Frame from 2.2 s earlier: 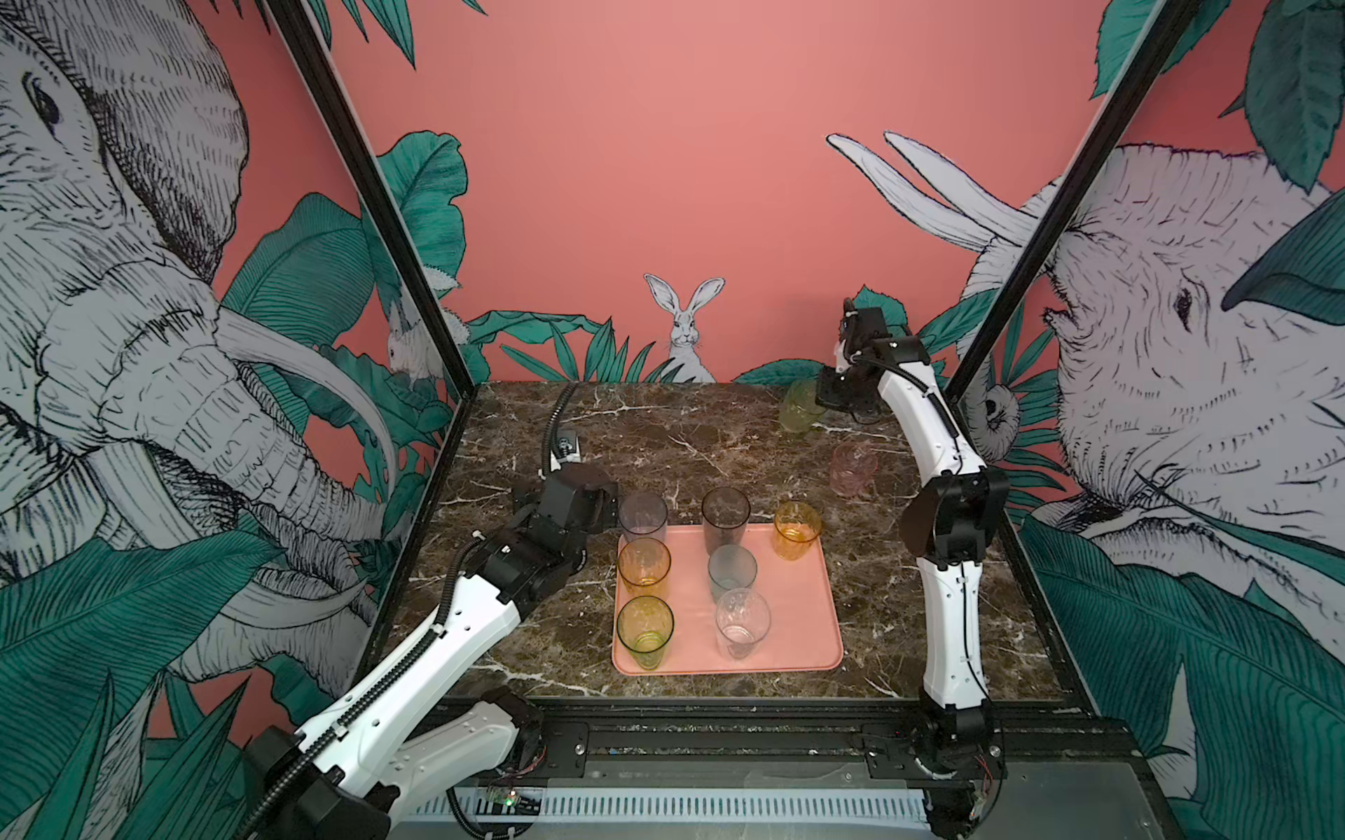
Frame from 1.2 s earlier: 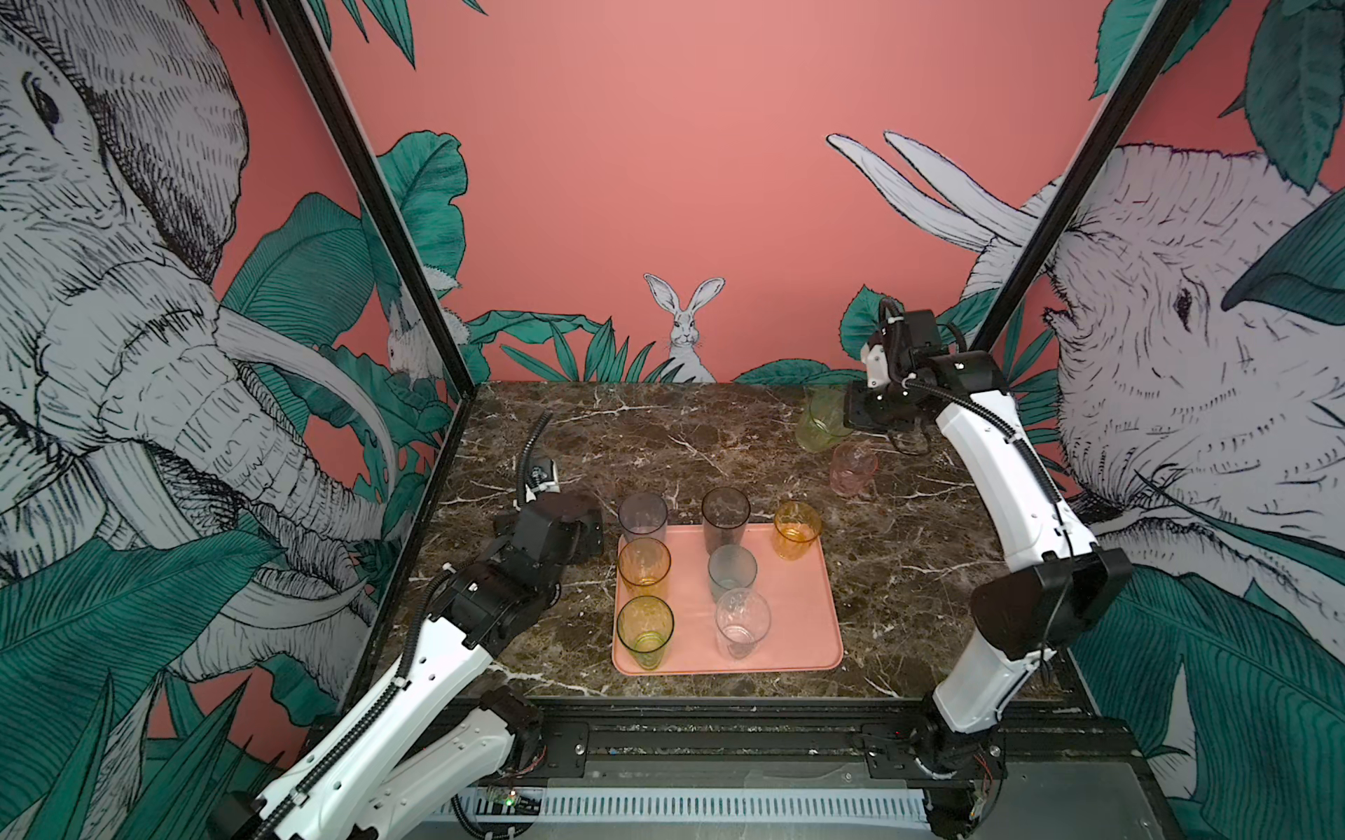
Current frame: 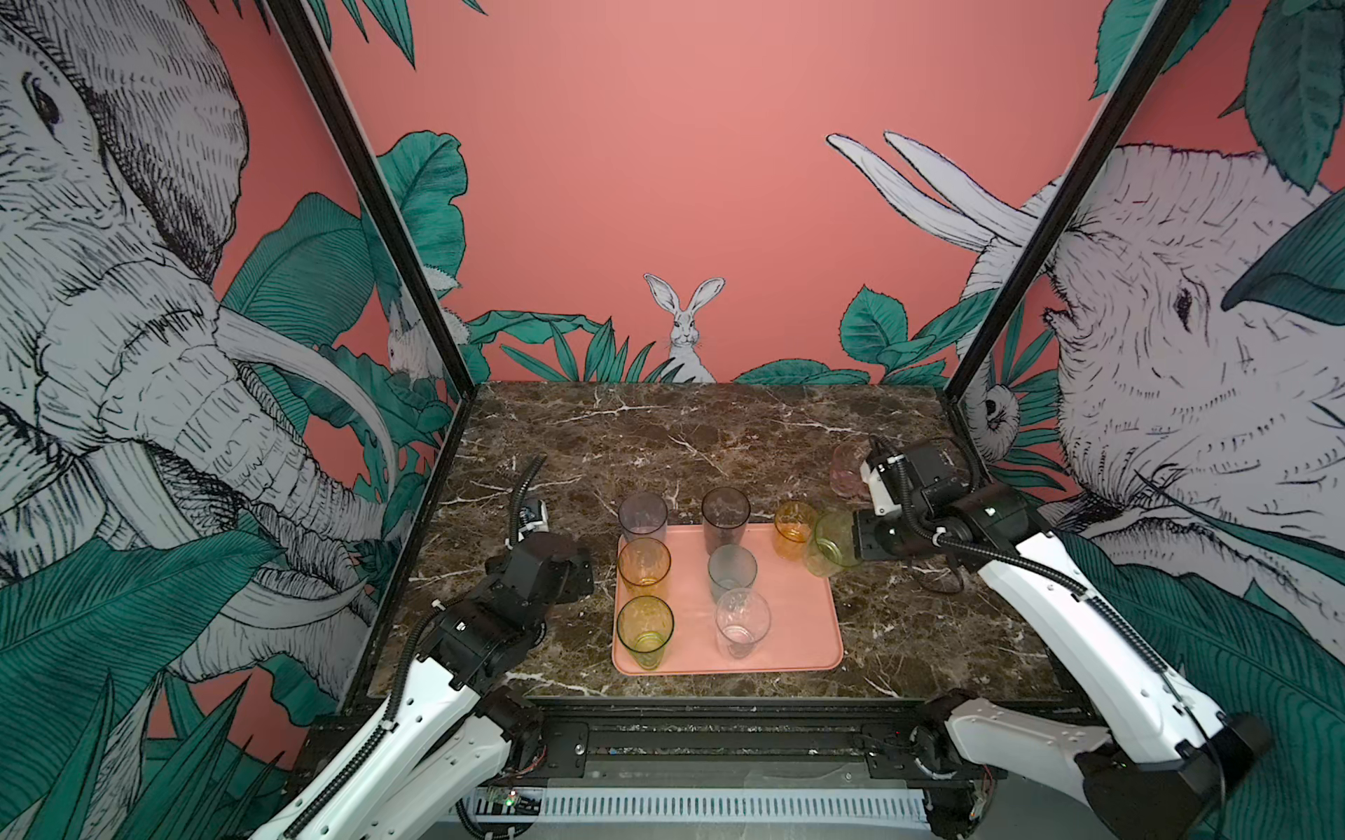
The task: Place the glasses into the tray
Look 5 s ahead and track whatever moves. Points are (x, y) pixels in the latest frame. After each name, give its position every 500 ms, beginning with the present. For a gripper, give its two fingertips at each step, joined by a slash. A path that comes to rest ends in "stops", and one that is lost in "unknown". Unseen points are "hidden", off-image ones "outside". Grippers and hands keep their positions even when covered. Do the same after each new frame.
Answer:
small green glass: (832, 540) (826, 573) (813, 573) stops
robot's right gripper: (852, 538)/(854, 538) (843, 568)/(844, 568) (829, 568)/(831, 568) (821, 568)/(822, 568) (818, 567)/(819, 567) (817, 568)/(818, 568) (816, 564)/(818, 564) (811, 561)/(823, 561) (817, 531)/(833, 531) (829, 489)/(857, 487) (860, 447)/(889, 451)

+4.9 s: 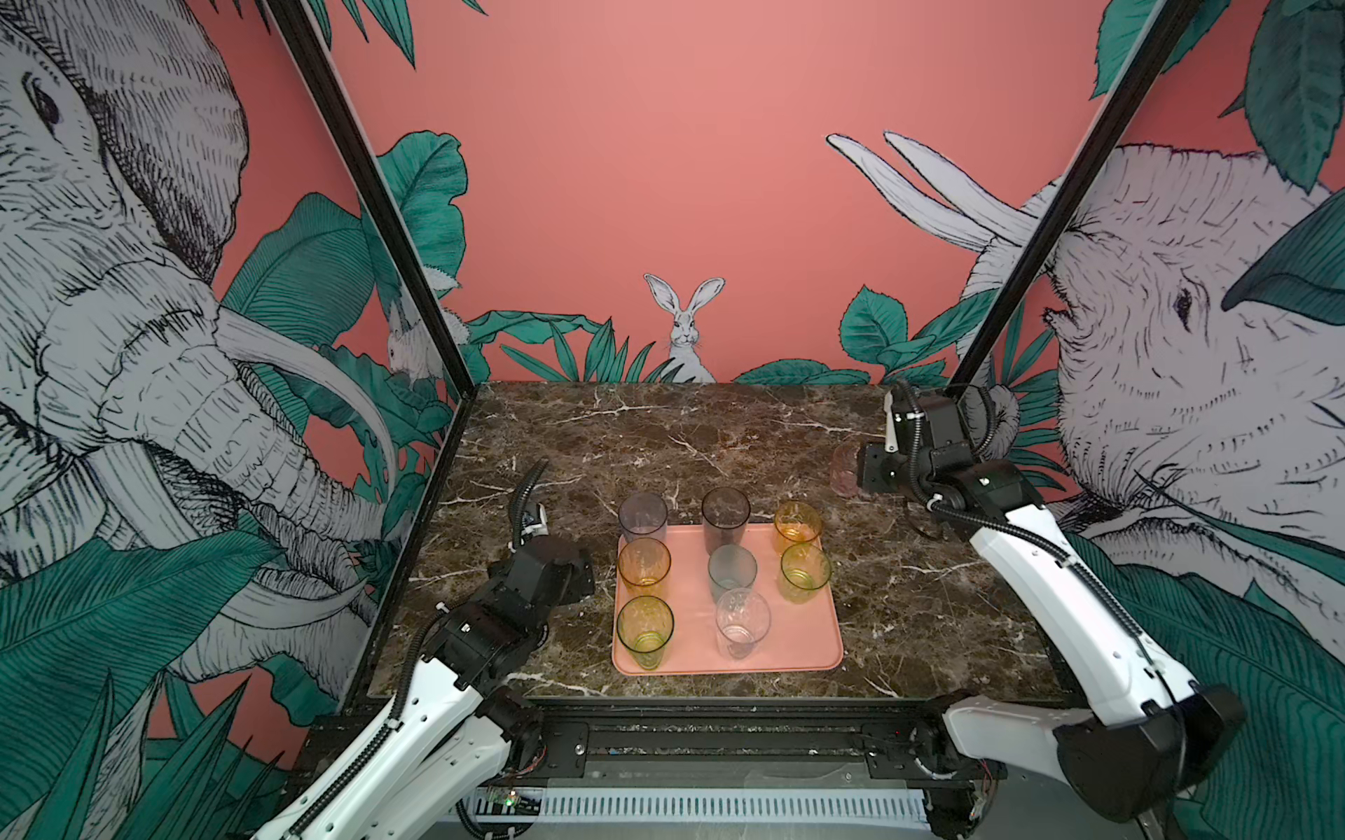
robot's right gripper: (856, 455)/(886, 458) (871, 437)/(899, 446) (872, 432)/(899, 445) (863, 446)/(886, 458) (861, 454)/(882, 465) (857, 459)/(872, 468) (859, 460)/(870, 467) (862, 462)/(868, 465) (864, 463)/(866, 465) (871, 457)/(872, 458) (882, 447)/(883, 448)

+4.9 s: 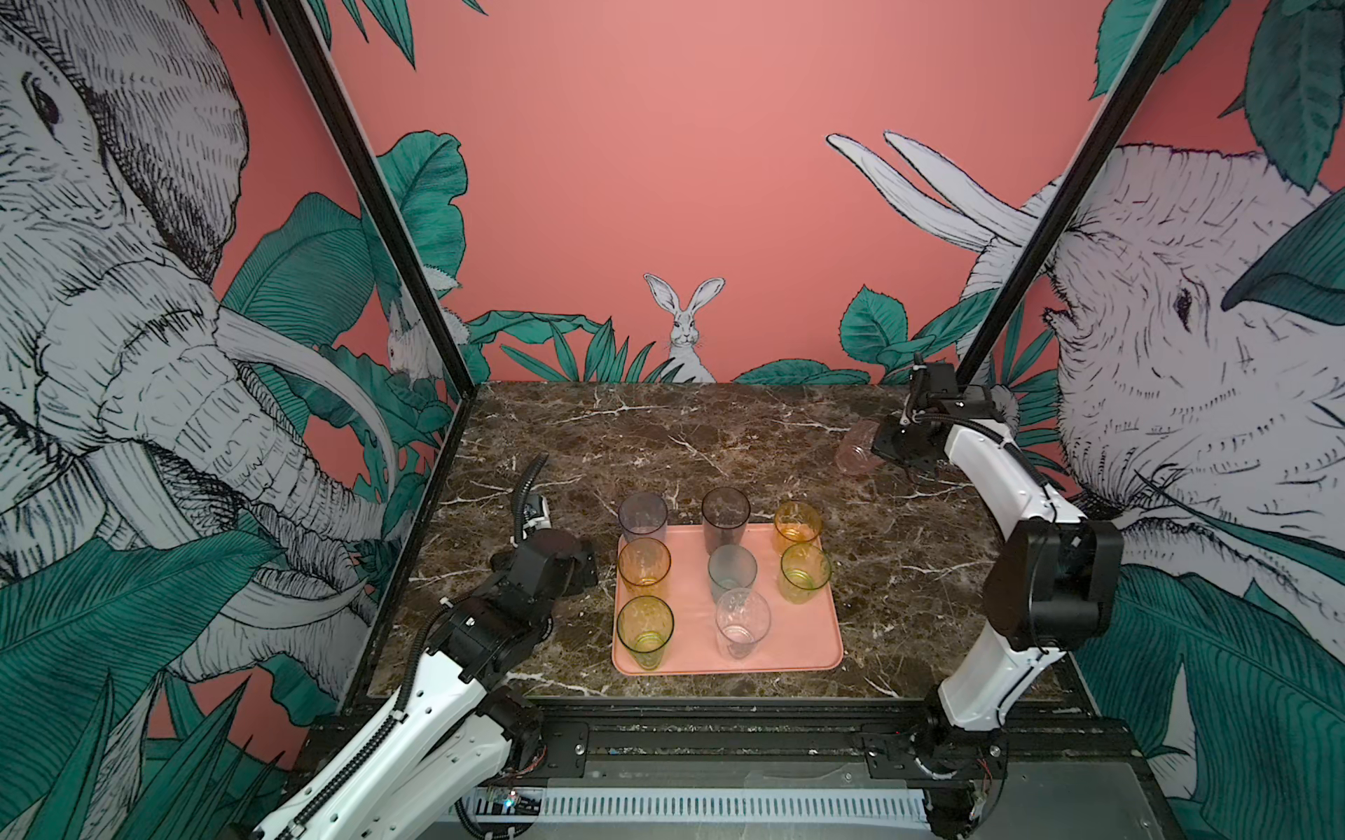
small pink glass: (857, 451) (864, 451) (866, 470) (866, 504) (860, 556) (853, 596) (836, 619) (817, 626) stops
robot's left gripper: (525, 551)/(583, 542) (523, 553)/(582, 543) (520, 562)/(579, 552) (514, 569)/(573, 557) (514, 580)/(572, 568) stops
robot's right gripper: (880, 449)/(881, 449) (883, 454)/(884, 455) (885, 471)/(886, 472) (887, 503)/(889, 504) (882, 555)/(883, 555) (868, 594)/(870, 594) (849, 616)/(851, 616) (830, 621)/(832, 621) (827, 622)/(829, 622) (827, 625)/(829, 624) (819, 615)/(840, 615)

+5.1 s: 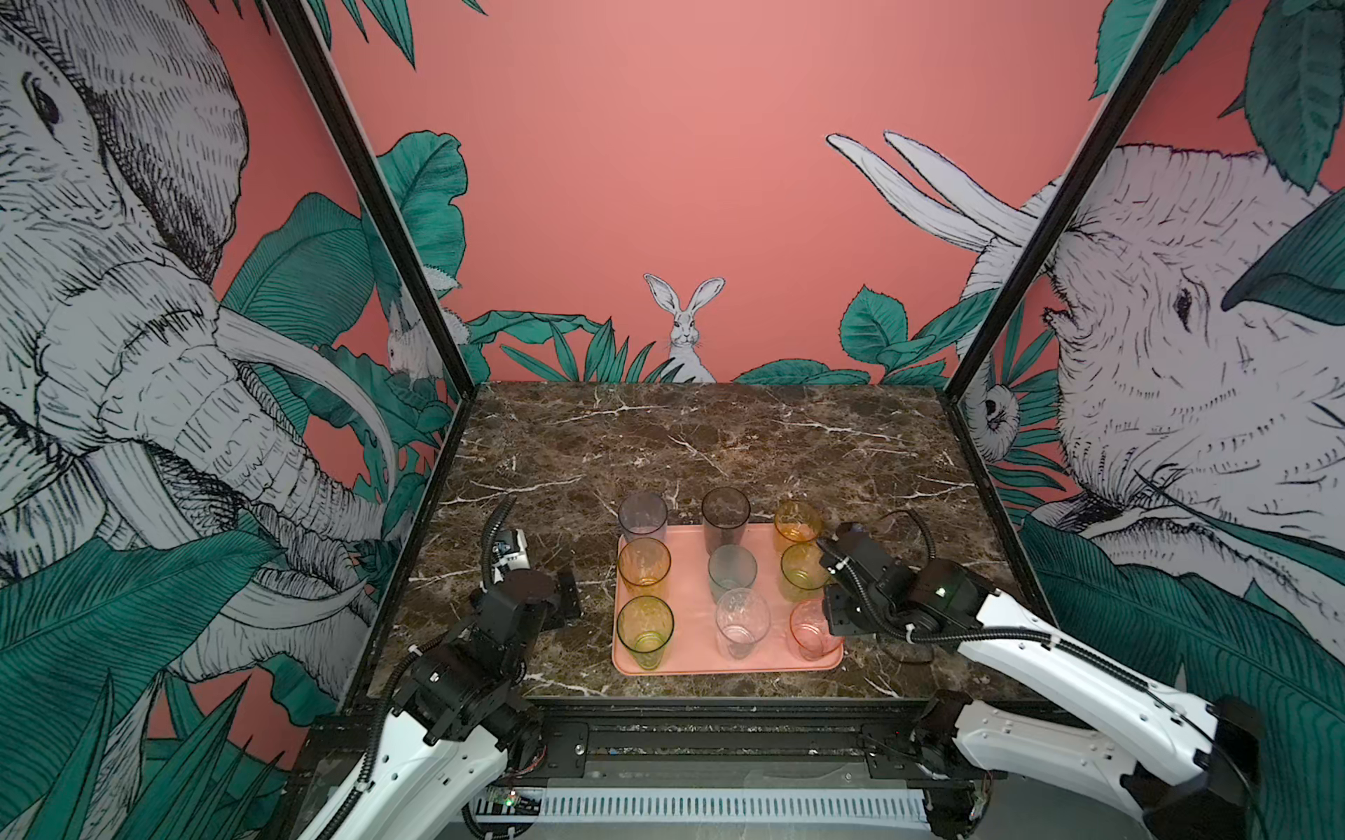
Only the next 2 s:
robot's left gripper: (510, 582)/(569, 570) (505, 555)/(568, 546) (482, 507)/(547, 500) (471, 527)/(528, 518) (484, 526)/(540, 519)
robot's right gripper: (818, 607)/(842, 607) (834, 539)/(877, 536) (859, 473)/(917, 478) (874, 475)/(928, 483) (874, 492)/(927, 496)

